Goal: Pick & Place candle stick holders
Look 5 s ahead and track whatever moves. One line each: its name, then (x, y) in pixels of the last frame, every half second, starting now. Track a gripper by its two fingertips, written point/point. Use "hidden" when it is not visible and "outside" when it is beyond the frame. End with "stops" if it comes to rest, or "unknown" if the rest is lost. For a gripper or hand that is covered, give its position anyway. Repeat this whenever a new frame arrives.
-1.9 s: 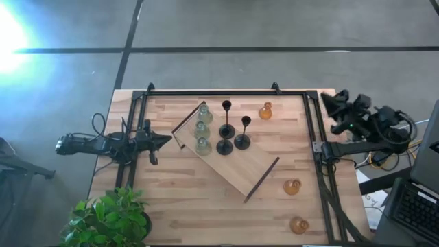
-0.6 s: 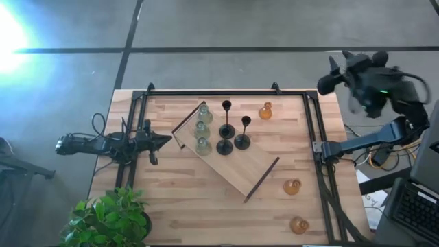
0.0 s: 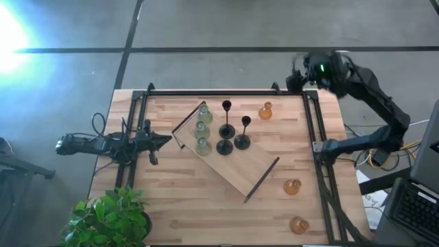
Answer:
amber glass candle holder: (265, 111) (265, 111) (265, 111) (265, 111) (265, 111) (265, 111) (265, 111) (265, 111) (267, 109) (272, 106) (276, 114)
robot's right gripper: (291, 71)/(303, 65) (279, 87)/(286, 83) (271, 97)/(278, 94) (275, 101)/(281, 99) (272, 110)/(277, 106) (267, 112)/(273, 108) (262, 111)/(268, 106) (260, 109)/(265, 105) (263, 105)/(265, 104) (269, 100)/(272, 99) (277, 110)/(278, 107)

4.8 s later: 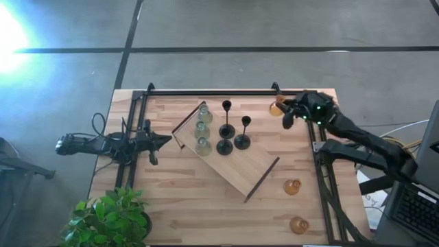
amber glass candle holder: (277, 106) (275, 126) (271, 139) (267, 145) (264, 152) (263, 155) (263, 157) stops
robot's right gripper: (275, 103)/(277, 100) (276, 123)/(276, 120) (273, 138)/(271, 134) (265, 146)/(263, 142) (264, 152)/(262, 148) (264, 154)/(262, 150) (264, 157)/(262, 153) (263, 157)/(261, 153) (264, 159)/(260, 152) stops

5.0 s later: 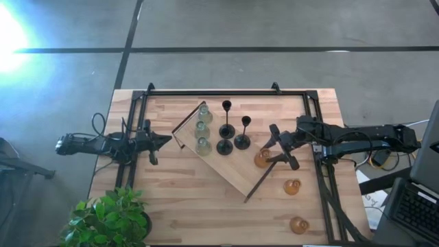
robot's right gripper: (265, 161)/(260, 151) (269, 153)/(265, 143) (284, 146)/(281, 137) (272, 139)/(272, 134) (267, 142)/(267, 142) (264, 147)/(264, 147) (265, 150)/(265, 150) (281, 128)/(281, 128) (290, 136)/(290, 136) (295, 142)/(295, 142) (309, 168)/(309, 168)

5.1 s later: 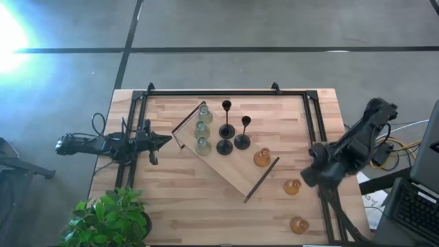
amber glass candle holder: (292, 187) (292, 187) (292, 187) (292, 187) (291, 186) (291, 186) (290, 186) (290, 185) (294, 183) (299, 180) (297, 177)
robot's right gripper: (311, 173)/(311, 173) (314, 189)/(314, 189) (303, 194)/(303, 194) (298, 197)/(301, 193) (295, 197)/(299, 188) (293, 194)/(297, 183) (291, 193)/(294, 184) (291, 188)/(292, 183) (291, 186)/(293, 182) (303, 183)/(303, 178) (303, 181)/(302, 174)

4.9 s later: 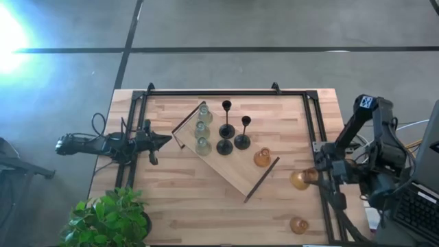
amber glass candle holder: (303, 178) (275, 172) (253, 166) (243, 163) (242, 163) (241, 163) (242, 166) (241, 166) (241, 166) (245, 169) (248, 169)
robot's right gripper: (305, 180)/(304, 174) (277, 171)/(278, 165) (247, 165)/(249, 159) (238, 162)/(241, 157) (238, 162)/(241, 158) (237, 162)/(241, 158) (237, 165)/(240, 160) (236, 165)/(239, 161) (236, 167)/(239, 163) (240, 171)/(242, 166) (243, 171)/(244, 165)

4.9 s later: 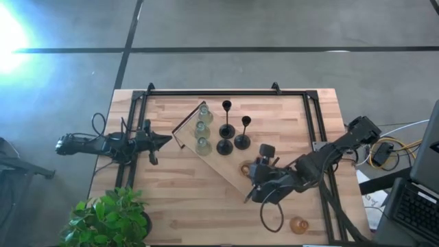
robot's right gripper: (243, 172)/(244, 166) (242, 170)/(242, 164) (240, 165)/(242, 160) (241, 171)/(244, 166) (242, 172)/(246, 168) (242, 172)/(247, 167) (242, 175)/(249, 168) (245, 169)/(252, 162) (257, 159)/(260, 150) (266, 161)/(266, 160) (261, 161)/(260, 160)

